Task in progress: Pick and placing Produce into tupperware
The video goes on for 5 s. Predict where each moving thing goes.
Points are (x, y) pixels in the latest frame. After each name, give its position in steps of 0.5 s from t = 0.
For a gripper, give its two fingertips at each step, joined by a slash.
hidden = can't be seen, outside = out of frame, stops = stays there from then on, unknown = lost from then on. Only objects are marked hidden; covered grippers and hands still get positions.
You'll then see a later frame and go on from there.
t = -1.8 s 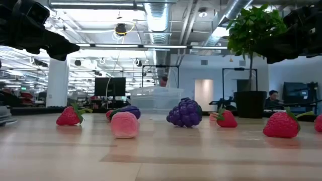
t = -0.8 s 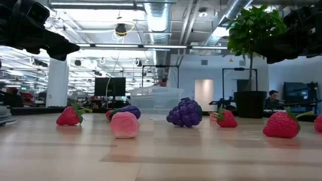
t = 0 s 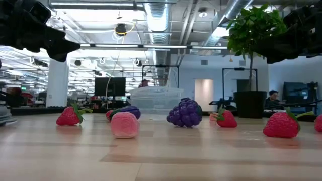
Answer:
robot's left gripper: (80, 44)/(67, 32) (86, 33)/(80, 13) (88, 39)/(85, 22) (86, 46)/(87, 31) (87, 40)/(84, 20) (87, 30)/(81, 8) (89, 31)/(82, 8) (90, 35)/(84, 15) (90, 43)/(86, 24) (88, 53)/(86, 35) (85, 64)/(84, 46)
robot's right gripper: (256, 44)/(250, 49) (256, 44)/(250, 49) (256, 35)/(250, 43) (257, 15)/(251, 29) (256, 16)/(251, 31) outside/(247, 3) outside outside outside/(308, 20) outside outside

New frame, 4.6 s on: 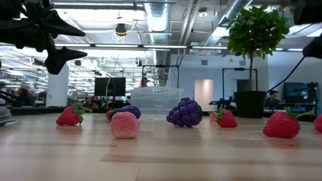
robot's left gripper: (88, 54)/(86, 36) (85, 64)/(84, 46) (85, 64)/(85, 47) (83, 69)/(84, 52) (83, 69)/(85, 52) stops
robot's right gripper: outside outside outside outside/(320, 111) outside/(314, 116) outside/(314, 125) outside/(314, 130) outside/(315, 130) outside/(317, 130) stops

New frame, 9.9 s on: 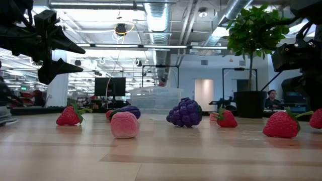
robot's right gripper: outside/(318, 128) outside/(318, 128) outside/(318, 128) outside/(318, 128) outside/(319, 129) outside/(318, 129) outside/(320, 130) outside stops

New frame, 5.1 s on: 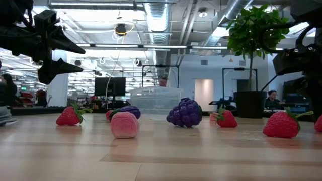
red toy strawberry: (320, 123) (320, 123) (320, 123) (321, 123) (317, 114) (305, 95) (285, 73) (233, 37) (196, 22) (180, 38) (165, 55)
robot's right gripper: outside outside outside outside outside outside/(318, 116) (277, 68)/(269, 80) (221, 20)/(218, 38) (184, 5)/(185, 22) (171, 9)/(173, 21) (153, 39)/(157, 48)

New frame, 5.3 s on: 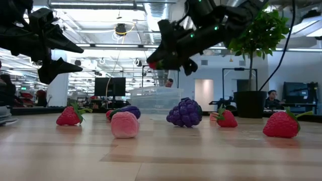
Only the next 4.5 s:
red toy strawberry: (155, 64) (158, 67) (160, 70) (159, 78) (158, 95) (157, 111) (161, 111) stops
robot's right gripper: (148, 62)/(154, 69) (151, 67)/(158, 72) (154, 70)/(160, 73) (152, 79)/(159, 82) (150, 80)/(158, 84) (150, 66)/(159, 71) (182, 64)/(187, 68) (206, 74)/(212, 78) (216, 87)/(224, 91) (219, 96)/(231, 103)

